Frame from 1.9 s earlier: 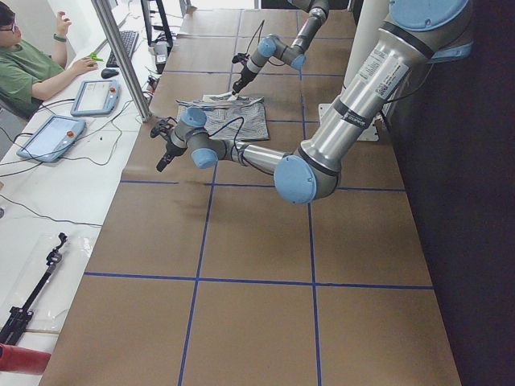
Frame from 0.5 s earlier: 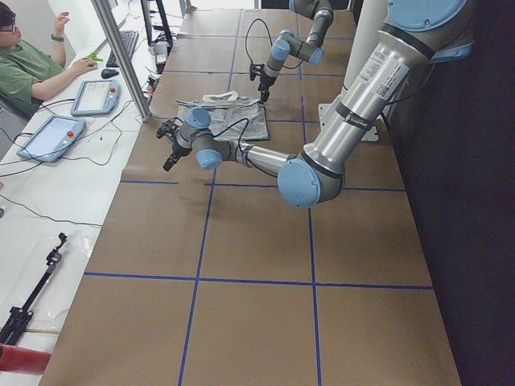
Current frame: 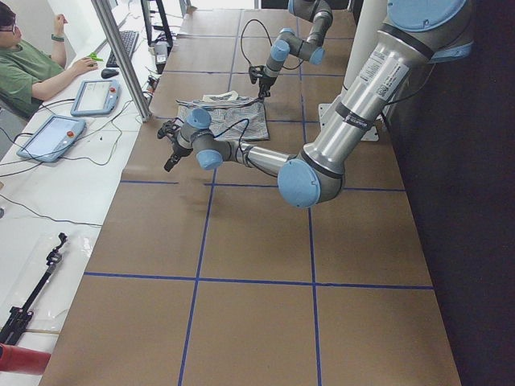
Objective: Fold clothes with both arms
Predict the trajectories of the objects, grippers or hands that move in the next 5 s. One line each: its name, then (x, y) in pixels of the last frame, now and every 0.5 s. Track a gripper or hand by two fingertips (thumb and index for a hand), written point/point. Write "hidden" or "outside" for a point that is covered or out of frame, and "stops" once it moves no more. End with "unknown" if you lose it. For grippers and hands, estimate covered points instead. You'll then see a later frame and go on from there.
hand on the left: (57, 17)/(62, 14) (54, 17)/(57, 13) (42, 23)/(42, 18) (27, 32)/(23, 27) (27, 34)/(23, 28) stops
robot's left gripper: (168, 170)/(180, 157) (169, 170)/(180, 157) (176, 170)/(186, 156) (177, 166)/(187, 153) (195, 154)/(203, 138) (239, 142)/(243, 124) (268, 137)/(267, 122) (272, 136)/(270, 127) stops
robot's right gripper: (261, 100)/(260, 97) (260, 98)/(260, 98) (264, 90)/(264, 90) (266, 92)/(265, 88) (260, 92)/(259, 84) (259, 87)/(261, 82) (258, 83)/(260, 79) stops

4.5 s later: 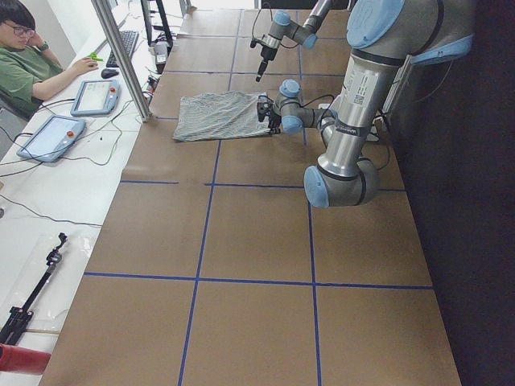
robot's right gripper: (258, 82)/(260, 79) (257, 82)/(260, 79) (257, 83)/(260, 79) (257, 83)/(260, 79) (257, 83)/(260, 80) (253, 90)/(259, 85) (250, 97)/(258, 92) (253, 101)/(260, 96) (254, 102)/(261, 96) stops

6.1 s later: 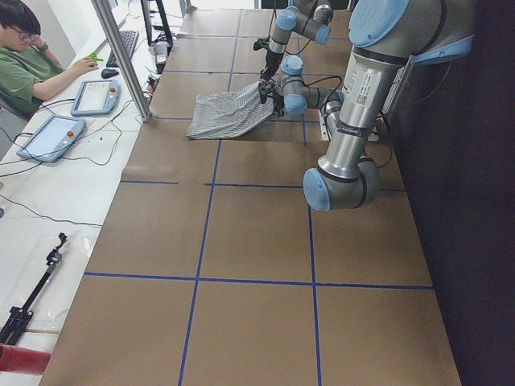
striped shirt: (230, 113) (238, 114) (246, 116) (254, 117) stops
hand on the left: (30, 40)/(26, 35) (35, 37)/(33, 31) (41, 33)/(40, 27) (46, 30)/(47, 23) (48, 31)/(50, 25) (51, 31)/(54, 25) (55, 30)/(58, 24) stops
robot's left gripper: (274, 115)/(274, 115) (291, 94)/(291, 94) (270, 97)/(270, 97) (248, 109)/(248, 109) (240, 118)/(240, 118) (238, 122)/(238, 122) (238, 123)/(238, 122) (238, 123)/(238, 123) (237, 123)/(237, 122) (227, 129)/(230, 117) (222, 132)/(228, 117)
robot's right gripper: (265, 87)/(265, 86) (282, 73)/(283, 73) (277, 80)/(277, 79) (261, 90)/(262, 90) (249, 99)/(250, 99) (245, 98)/(246, 98) (244, 98)/(244, 98) (243, 98)/(243, 98) (242, 98)/(243, 97) (240, 101)/(247, 94) (251, 111)/(256, 101)

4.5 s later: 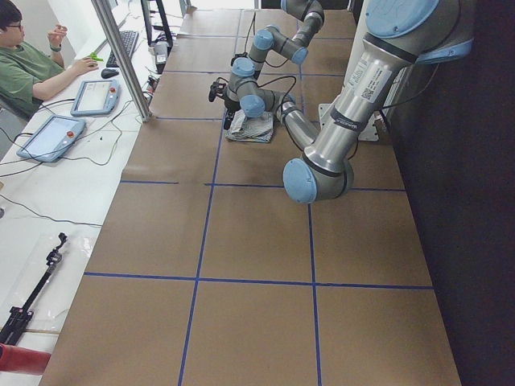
hand on the left: (56, 30)/(60, 25) (56, 30)/(59, 24) (55, 29)/(58, 24) (55, 29)/(58, 24) (55, 30)/(60, 26) (56, 32)/(62, 29) (56, 32)/(62, 29) (56, 32)/(62, 29) (54, 30)/(59, 26) (49, 23)/(49, 17) (45, 18)/(42, 10)
robot's left gripper: (227, 129)/(230, 117) (222, 132)/(228, 117) (222, 132)/(228, 117) (222, 132)/(228, 117) (223, 132)/(228, 117) (241, 131)/(243, 116) (250, 133)/(251, 119) (242, 137)/(244, 124) (218, 139)/(221, 127) (197, 143)/(203, 130) (193, 150)/(200, 136)
robot's right gripper: (240, 101)/(247, 94) (251, 111)/(256, 101) (251, 115)/(255, 104) (231, 111)/(236, 99) (208, 97)/(215, 86) (204, 92)/(210, 81) (204, 91)/(210, 80) (204, 91)/(210, 80) (204, 90)/(210, 80) (212, 95)/(217, 85) (230, 103)/(232, 91)

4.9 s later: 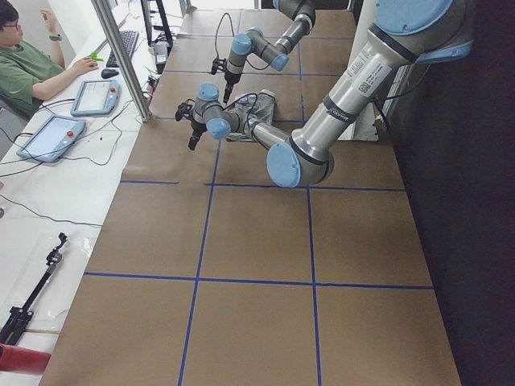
hand on the left: (45, 18)/(42, 10) (46, 18)/(45, 10) (47, 18)/(47, 10) (46, 17)/(46, 10) (45, 17)/(45, 10) (46, 16)/(47, 10) (50, 15)/(53, 10) (44, 19)/(46, 14) (32, 28)/(29, 23) (27, 33)/(22, 27) (27, 34)/(23, 28)
robot's right gripper: (226, 103)/(229, 91) (241, 106)/(241, 92) (244, 103)/(243, 101) (235, 95)/(235, 94) (227, 97)/(226, 89) (229, 100)/(229, 88) (236, 104)/(236, 97) (238, 106)/(238, 100) (237, 103)/(237, 103) (231, 97)/(231, 97) (229, 98)/(230, 95)

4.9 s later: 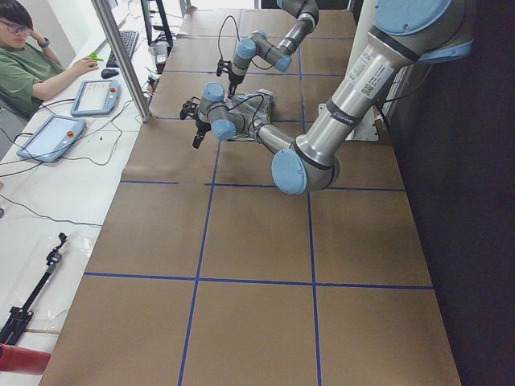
robot's left gripper: (197, 148)/(204, 134) (206, 141)/(212, 126) (225, 131)/(225, 122) (231, 133)/(231, 126) (231, 137)/(232, 130) (231, 133)/(231, 133) (231, 138)/(231, 138) (229, 143)/(229, 142) (217, 148)/(222, 139) (200, 167)/(213, 154) (191, 216)/(208, 199)
robot's right gripper: (230, 98)/(230, 96) (221, 90)/(223, 81) (216, 82)/(218, 71) (216, 82)/(218, 71) (216, 81)/(218, 71) (217, 81)/(219, 71) (217, 81)/(219, 71) (217, 81)/(219, 71) (218, 73)/(219, 62) (229, 38)/(226, 29) (255, 16)/(252, 7)

